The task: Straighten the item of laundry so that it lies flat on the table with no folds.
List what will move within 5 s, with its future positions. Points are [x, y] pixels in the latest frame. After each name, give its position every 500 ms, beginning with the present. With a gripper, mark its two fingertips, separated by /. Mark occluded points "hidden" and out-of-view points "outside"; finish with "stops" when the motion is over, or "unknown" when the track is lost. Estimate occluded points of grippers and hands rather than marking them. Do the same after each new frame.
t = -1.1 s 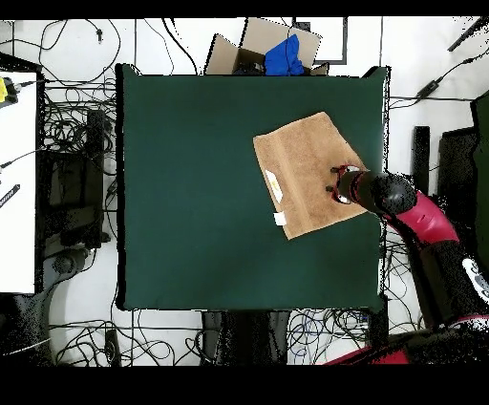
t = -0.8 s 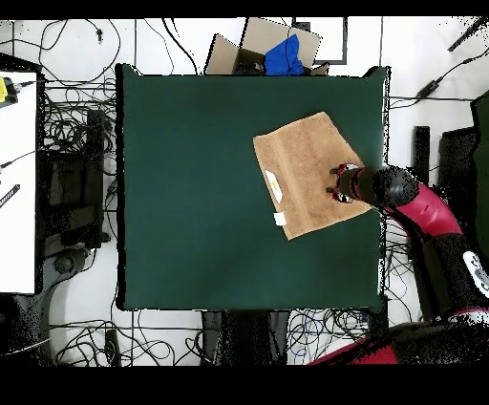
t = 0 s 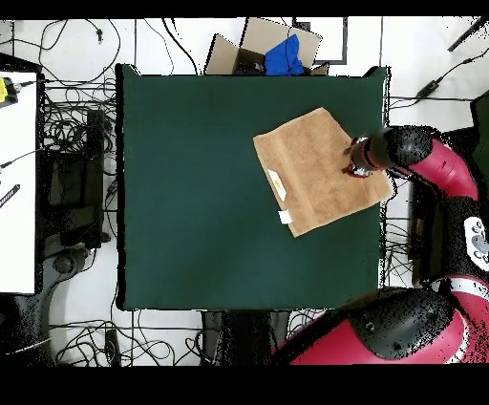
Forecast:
tan towel: [317, 170] [319, 170] [319, 171] [319, 172] [318, 176] [318, 181] [319, 187] stops
gripper: [340, 171]/[341, 157] [342, 170]/[343, 156] [342, 172]/[344, 159] [341, 176]/[344, 162] [341, 180]/[344, 167] [341, 189]/[345, 176] [341, 198]/[345, 185] [341, 202]/[345, 189] stops

